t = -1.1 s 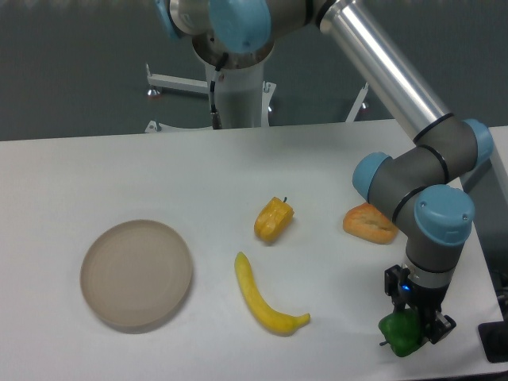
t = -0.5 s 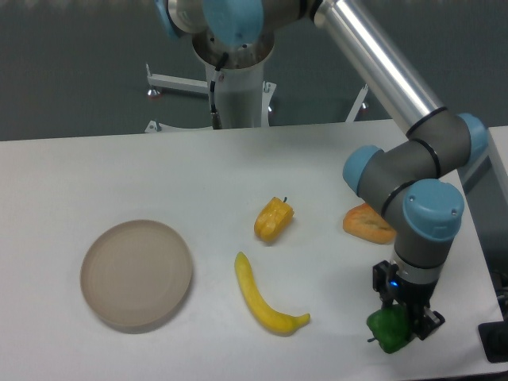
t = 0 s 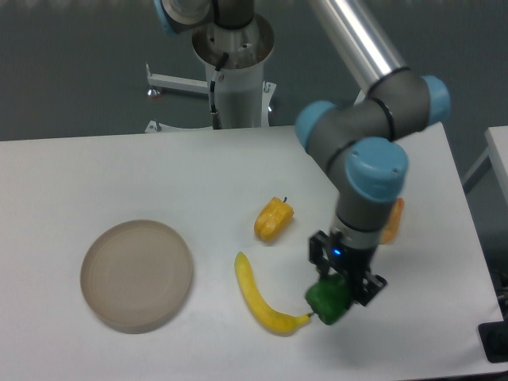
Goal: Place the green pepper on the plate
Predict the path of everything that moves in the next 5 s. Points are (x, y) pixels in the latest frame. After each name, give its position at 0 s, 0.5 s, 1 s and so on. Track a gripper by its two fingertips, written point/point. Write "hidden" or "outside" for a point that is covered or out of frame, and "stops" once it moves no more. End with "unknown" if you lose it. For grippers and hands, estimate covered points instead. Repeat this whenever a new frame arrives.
green bell pepper: (329, 298) (220, 266) (148, 260) (134, 266) (130, 267) stops
gripper: (345, 302)/(326, 286) (239, 267)/(219, 253) (163, 259)/(142, 248) (147, 268)/(129, 257) (144, 269)/(130, 254) (139, 269)/(124, 255) (138, 269)/(123, 255) (140, 270)/(123, 254) (145, 273)/(120, 250) (156, 273)/(124, 246) (230, 276)/(194, 252)

